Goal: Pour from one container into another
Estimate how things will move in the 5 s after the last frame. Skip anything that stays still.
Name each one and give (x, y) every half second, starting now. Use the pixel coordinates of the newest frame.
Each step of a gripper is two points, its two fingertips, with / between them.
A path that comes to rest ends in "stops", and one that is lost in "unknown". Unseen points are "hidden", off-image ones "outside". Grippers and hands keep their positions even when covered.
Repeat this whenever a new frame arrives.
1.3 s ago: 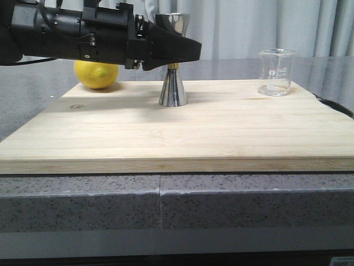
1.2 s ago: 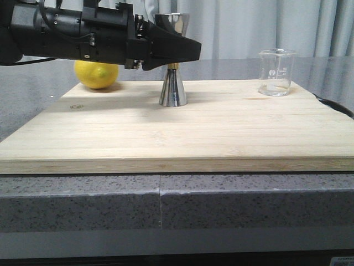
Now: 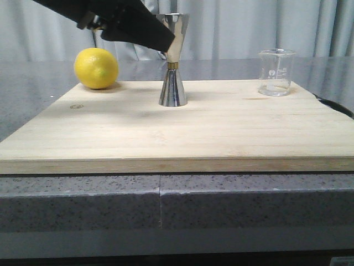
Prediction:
robot's left gripper: (154, 36)/(168, 42) outside outside stops

